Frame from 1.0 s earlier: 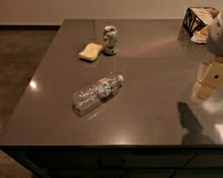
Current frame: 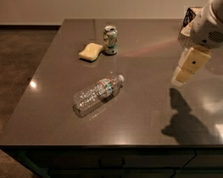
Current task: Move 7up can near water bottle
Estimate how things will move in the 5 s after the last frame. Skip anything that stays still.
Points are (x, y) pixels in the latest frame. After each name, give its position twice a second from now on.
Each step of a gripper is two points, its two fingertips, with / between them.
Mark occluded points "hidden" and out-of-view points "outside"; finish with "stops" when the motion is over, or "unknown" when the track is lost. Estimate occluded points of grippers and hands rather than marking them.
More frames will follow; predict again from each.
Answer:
green 7up can: (110, 40) (110, 40) (110, 40) (110, 40) (110, 40) (110, 40) (110, 40) (111, 40) (111, 39) (112, 40) (109, 47)
robot gripper: (176, 83)/(177, 72) (160, 69)/(162, 60) (144, 56)/(147, 48) (130, 45)/(134, 38) (120, 40)/(124, 34) (113, 42)/(118, 35) (106, 43)/(111, 36) (102, 43)/(107, 36) (104, 39)/(108, 34) (105, 41)/(108, 35) (102, 48)/(106, 41)

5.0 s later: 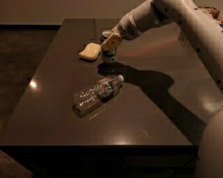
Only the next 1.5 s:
green 7up can: (109, 47) (106, 53) (106, 57) (106, 60)
robot gripper: (102, 48)/(106, 41) (100, 55)/(103, 48) (99, 60)/(103, 52) (99, 63)/(103, 56)

